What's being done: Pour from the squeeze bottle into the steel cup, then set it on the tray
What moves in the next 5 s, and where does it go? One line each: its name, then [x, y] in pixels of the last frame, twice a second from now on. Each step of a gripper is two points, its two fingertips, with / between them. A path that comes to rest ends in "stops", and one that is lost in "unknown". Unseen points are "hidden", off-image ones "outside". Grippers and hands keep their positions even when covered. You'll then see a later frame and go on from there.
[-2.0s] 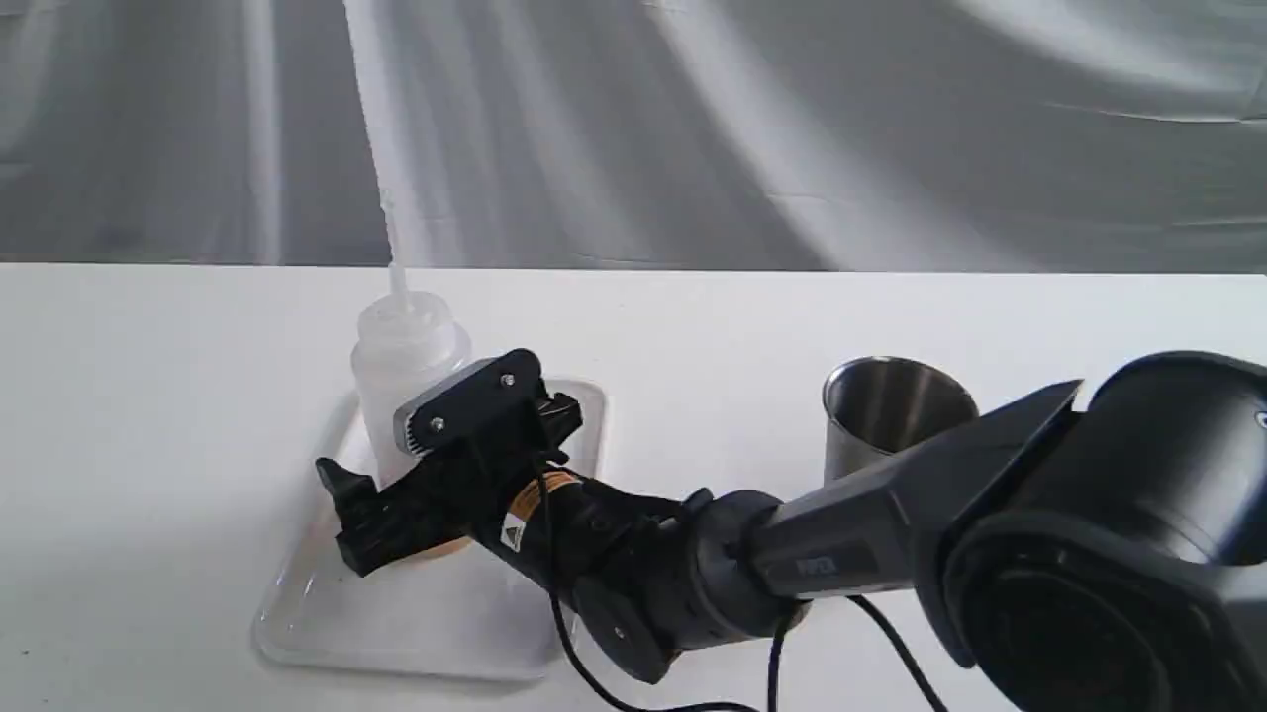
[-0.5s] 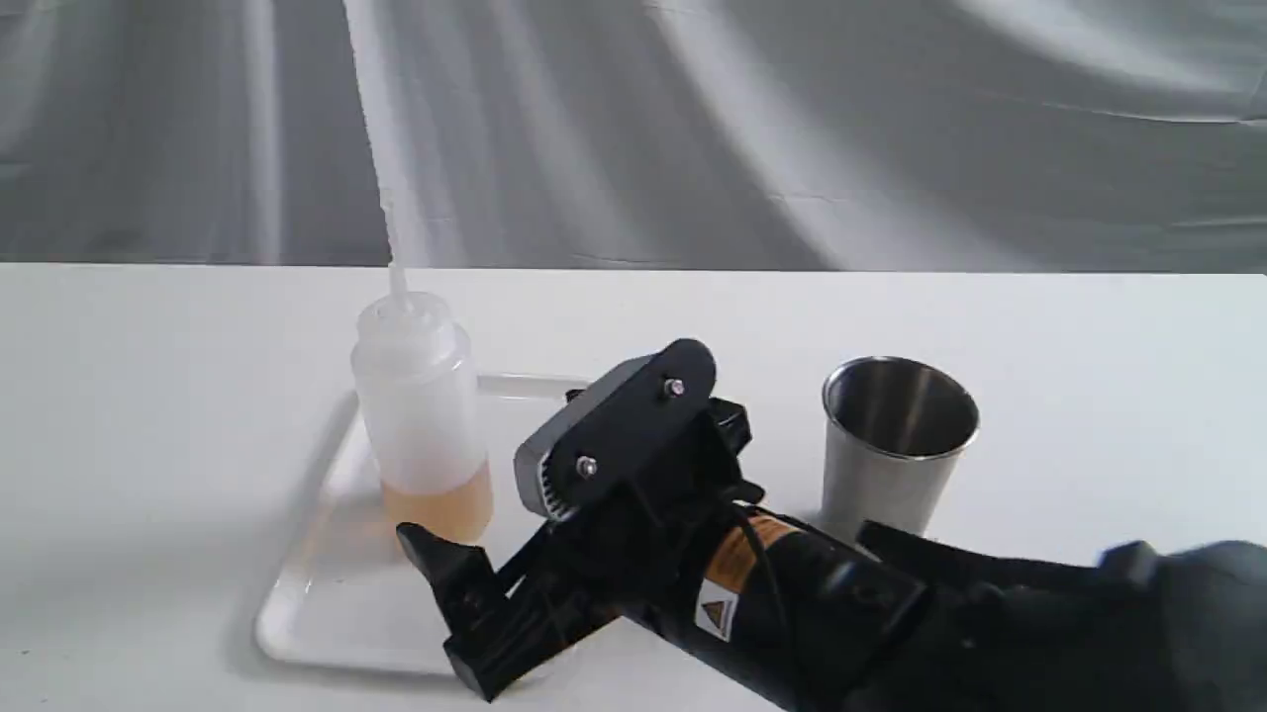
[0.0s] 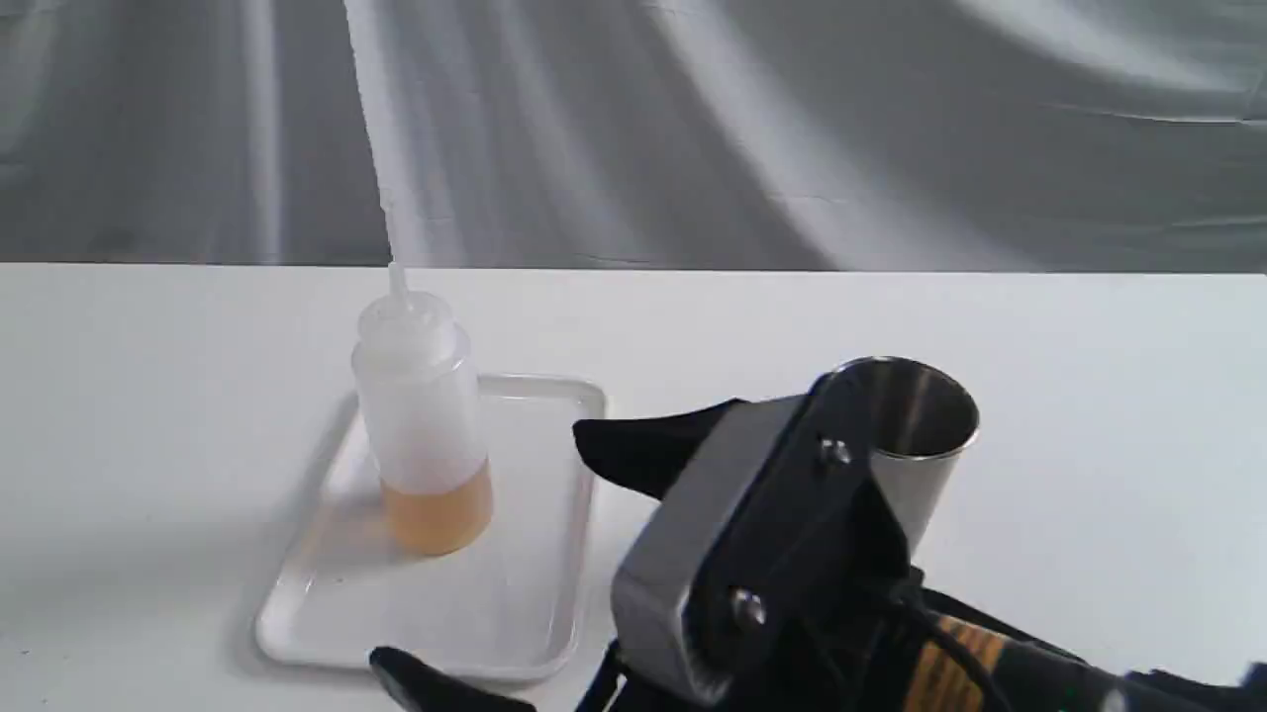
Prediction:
robot's right gripper: [395, 670]/[579, 453] outside/[582, 556] outside/[647, 611] outside/[764, 681] outside outside outside outside outside outside outside

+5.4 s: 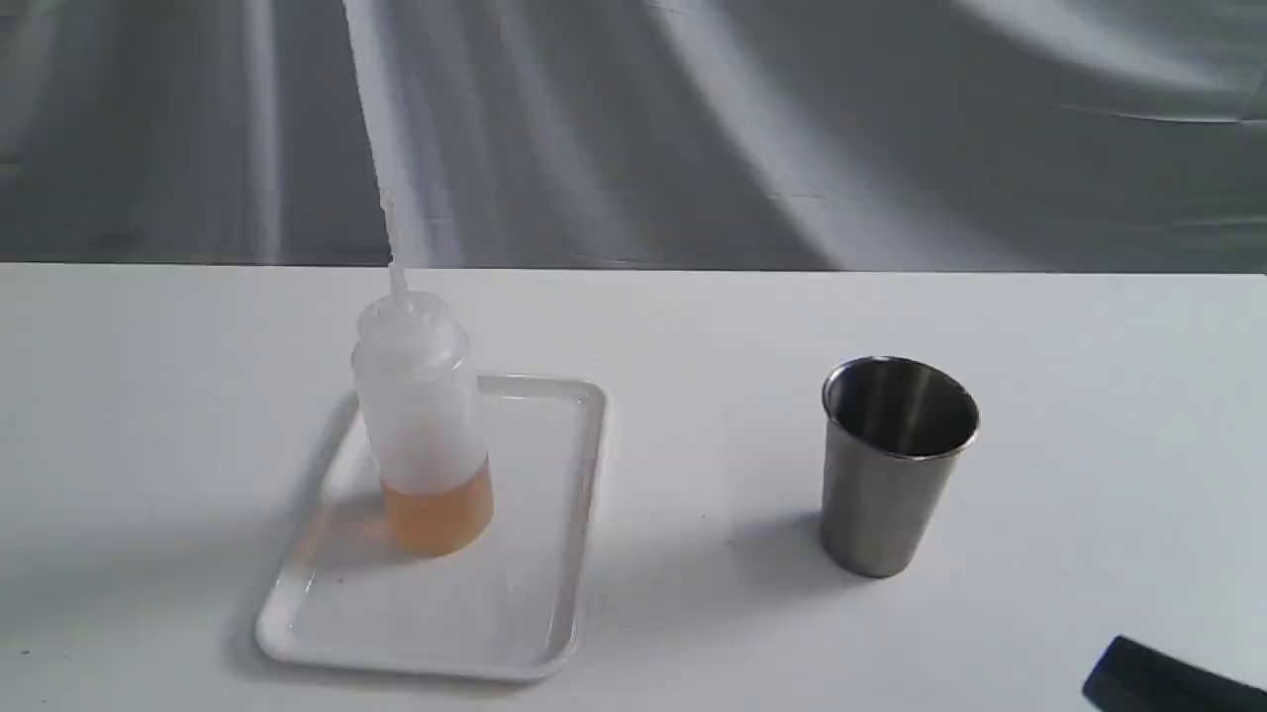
robot's right gripper: [1104, 657]/[1104, 657] outside outside outside outside outside outside outside stops

